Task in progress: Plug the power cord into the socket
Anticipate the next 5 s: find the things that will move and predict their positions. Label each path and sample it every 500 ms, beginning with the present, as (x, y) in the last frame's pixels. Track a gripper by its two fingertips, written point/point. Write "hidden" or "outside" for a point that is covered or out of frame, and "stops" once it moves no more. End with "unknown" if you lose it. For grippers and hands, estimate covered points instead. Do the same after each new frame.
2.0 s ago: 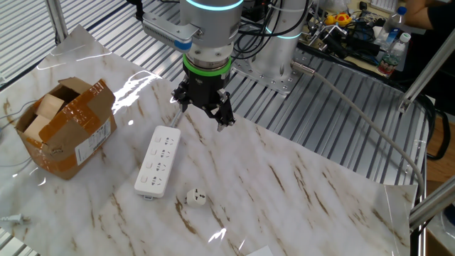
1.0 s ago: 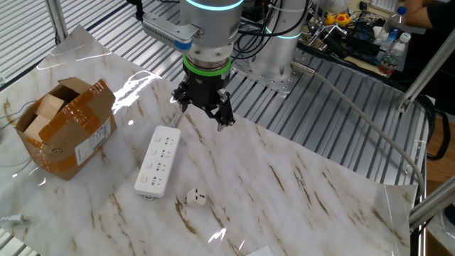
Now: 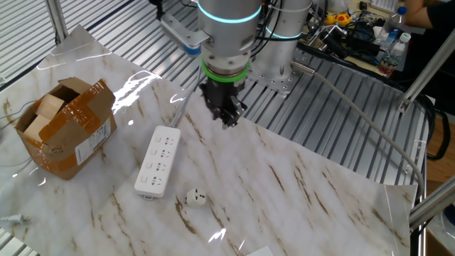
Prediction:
gripper: (228, 126)/(217, 116) (230, 129)/(230, 129) (228, 140)/(228, 140) (222, 149)/(222, 149) (217, 149)/(217, 149) (215, 152)/(215, 152) (215, 150)/(215, 150) (215, 152)/(215, 152) (215, 152)/(215, 152) (215, 162)/(215, 156) (210, 180)/(210, 173)

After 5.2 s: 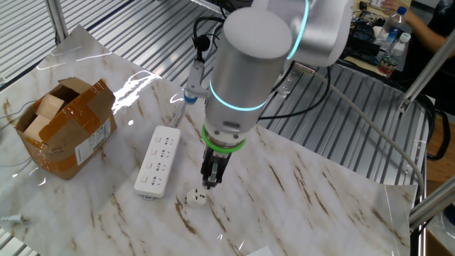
gripper: (208, 182)/(209, 174) (200, 194)/(203, 177) (197, 200)/(203, 178) (198, 199)/(203, 177) (197, 201)/(202, 179) (197, 202)/(202, 181) (196, 205)/(201, 184) (196, 206)/(201, 185) (196, 207)/(200, 186) (196, 207)/(199, 185) (193, 209)/(196, 187)

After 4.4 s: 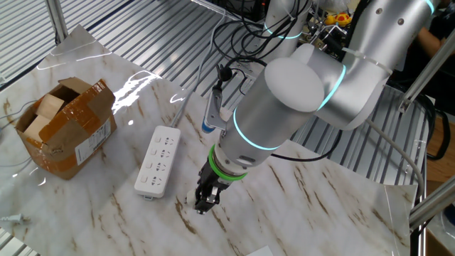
white plug adapter: (196, 198) (196, 198) (196, 198) (196, 198) (196, 198) (195, 196) (193, 192) (187, 187) (182, 182) (174, 180) (165, 178)
gripper: (196, 206)/(200, 185) (193, 208)/(197, 187) (193, 208)/(197, 186) (193, 208)/(196, 186) (193, 208)/(196, 186) (193, 208)/(196, 186) (191, 190)/(193, 175) (188, 187)/(189, 172) (183, 183)/(185, 168) (171, 184)/(173, 169) (162, 181)/(165, 166)

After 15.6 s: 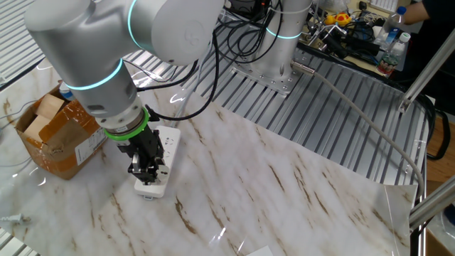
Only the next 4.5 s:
white plug adapter: (159, 173) (159, 173) (160, 174) (161, 173) (164, 173) (167, 173) (169, 173) stops
gripper: (158, 181)/(162, 167) (158, 181)/(162, 167) (158, 181)/(162, 167) (159, 181)/(163, 167) (161, 182)/(166, 168) (165, 181)/(170, 167) (168, 181)/(174, 168) stops

